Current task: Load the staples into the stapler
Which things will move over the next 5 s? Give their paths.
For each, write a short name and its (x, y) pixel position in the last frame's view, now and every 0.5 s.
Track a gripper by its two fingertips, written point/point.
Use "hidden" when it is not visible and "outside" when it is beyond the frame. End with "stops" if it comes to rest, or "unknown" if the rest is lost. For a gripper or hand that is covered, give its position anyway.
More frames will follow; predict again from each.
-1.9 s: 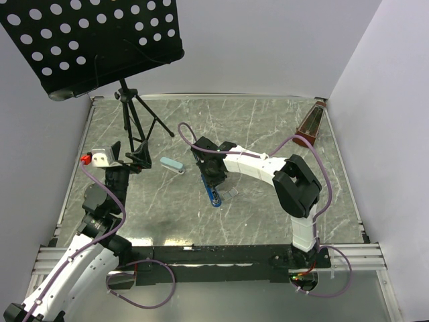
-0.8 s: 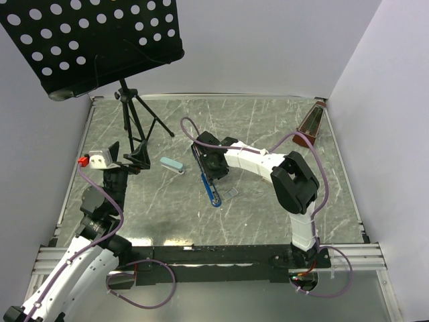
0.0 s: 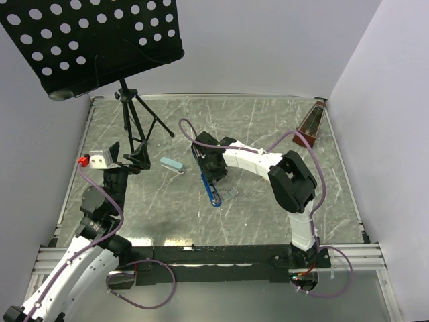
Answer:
dark blue stapler: (206, 177) (206, 177) (206, 177) (206, 177) (206, 177) (206, 177) (213, 183) (215, 195) (205, 202) stops
robot's left gripper: (119, 142)/(144, 141) (118, 142)/(144, 141) (119, 143)/(144, 142) (119, 144)/(144, 143) (121, 144)/(146, 143) (130, 144)/(154, 145) (143, 151)/(164, 148) (158, 178)/(174, 169) (154, 185)/(166, 173) (148, 188)/(159, 175) (151, 191)/(163, 178)
robot's right gripper: (210, 183)/(216, 181) (211, 186)/(217, 184) (214, 191)/(220, 189) (215, 191)/(222, 188) (201, 179)/(212, 174) (206, 180)/(211, 177) (215, 187)/(218, 185) (216, 202)/(219, 199) (207, 208)/(209, 204) (192, 203)/(196, 194) (189, 201)/(190, 196)

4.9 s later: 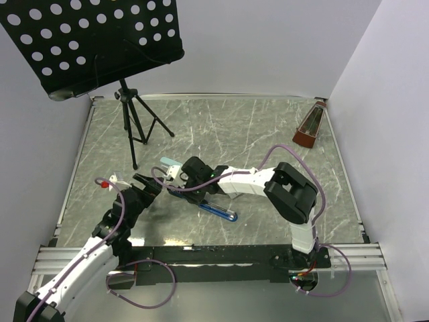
dark blue stapler: (202, 204) (203, 203) (203, 203) (200, 202) (198, 202) (192, 200) (192, 199) (195, 200) stops
robot's left gripper: (149, 191)/(161, 178) (156, 190)/(168, 178) (161, 190)/(173, 180) (165, 184)/(172, 179) (163, 181)/(167, 178) (154, 181)/(160, 179) (155, 181)/(162, 178) (161, 181)/(168, 180) (162, 181)/(169, 179) (164, 180)/(177, 177) (168, 179)/(178, 177)
robot's right gripper: (189, 201)/(191, 195) (190, 201)/(192, 196) (187, 199)/(189, 194) (185, 199)/(187, 194) (184, 198)/(186, 193) (192, 190)/(197, 183) (217, 196)/(223, 194) (220, 202)/(225, 203) (219, 202)/(223, 203) (217, 202)/(219, 203) (216, 202)/(218, 202)

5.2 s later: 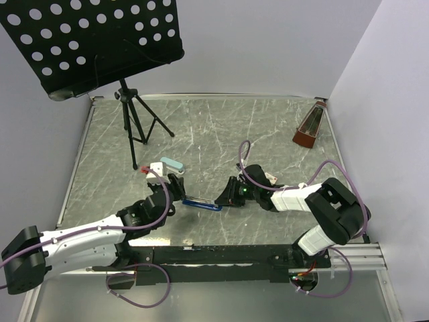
robot's left gripper: (171, 178)/(182, 177) (180, 178)/(194, 180) (187, 180)/(202, 184) (192, 183)/(208, 188) (197, 186)/(213, 192) (200, 189)/(219, 196) (193, 181)/(213, 184) (176, 177)/(195, 176) (165, 171)/(186, 168) (148, 163)/(171, 159) (146, 163)/(169, 159)
robot's right gripper: (216, 202)/(218, 203) (215, 201)/(217, 202) (213, 199)/(215, 200) (212, 199)/(215, 200) (212, 199)/(214, 200) (212, 198)/(214, 199) (212, 196)/(216, 197) (216, 189)/(222, 190) (217, 182)/(223, 180) (208, 194)/(214, 191) (207, 194)/(213, 192)

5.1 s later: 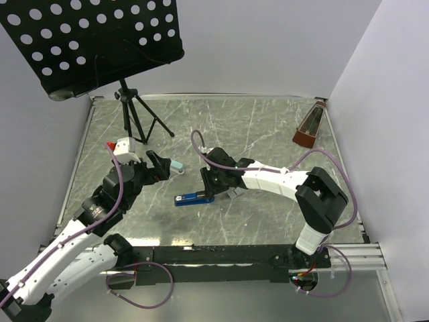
dark blue stapler: (194, 198) (194, 198) (194, 198) (196, 194) (217, 174) (249, 152) stops
robot's left gripper: (146, 163)/(168, 159) (141, 162)/(165, 159) (118, 159)/(143, 154) (111, 162)/(136, 155) (109, 161)/(134, 154) (111, 161)/(136, 154) (123, 158)/(148, 156) (157, 149)/(177, 163) (174, 153)/(183, 173) (175, 155)/(180, 173) (178, 159)/(181, 167)
robot's right gripper: (207, 194)/(213, 192) (207, 191)/(217, 185) (196, 196)/(204, 181) (199, 197)/(201, 190) (219, 175)/(223, 171) (247, 155)/(256, 152) (228, 152)/(246, 144) (232, 170)/(249, 159) (227, 176)/(241, 163) stops

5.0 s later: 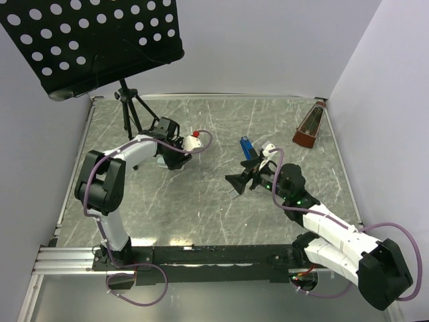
light blue and white stapler: (170, 164) (178, 171) (198, 164) (208, 171) (210, 172) (212, 170) (214, 173) (214, 177) (210, 178) (207, 178) (208, 182)
robot's left gripper: (177, 159)/(180, 168) (187, 165)/(189, 171) (201, 153)/(205, 159) (211, 168)/(215, 173) (212, 165)/(216, 170) (210, 164)/(215, 170) (204, 169)/(208, 175) (198, 180)/(202, 186) (195, 185)/(199, 190) (193, 172)/(199, 176) (194, 171)/(199, 175)
robot's right gripper: (226, 176)/(240, 163) (226, 176)/(239, 163) (223, 174)/(238, 166) (220, 169)/(233, 167) (218, 168)/(227, 168) (226, 165)/(226, 165) (232, 165)/(232, 165) (235, 171)/(235, 171) (231, 179)/(231, 179) (233, 168)/(233, 170) (222, 165)/(229, 159)

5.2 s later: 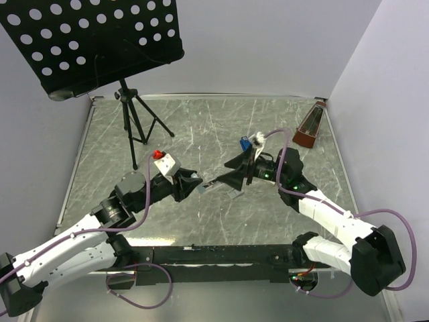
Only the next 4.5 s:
light blue and white stapler: (208, 184) (212, 195) (212, 198) (212, 199) (207, 195) (196, 190) (196, 188) stops
robot's left gripper: (197, 173)/(202, 179) (203, 183)/(206, 190) (204, 185)/(207, 193) (203, 185)/(206, 193) (173, 159)/(191, 180) (128, 154)/(154, 157) (115, 159)/(142, 158) (111, 158)/(138, 156) (112, 157)/(138, 155) (120, 153)/(147, 152)
robot's right gripper: (218, 177)/(224, 164) (212, 198)/(211, 184) (210, 200)/(209, 193) (207, 199)/(207, 199) (204, 193)/(204, 193) (194, 186)/(194, 186) (194, 181)/(194, 181) (192, 183)/(196, 179) (187, 176)/(207, 166) (218, 175)/(239, 167)

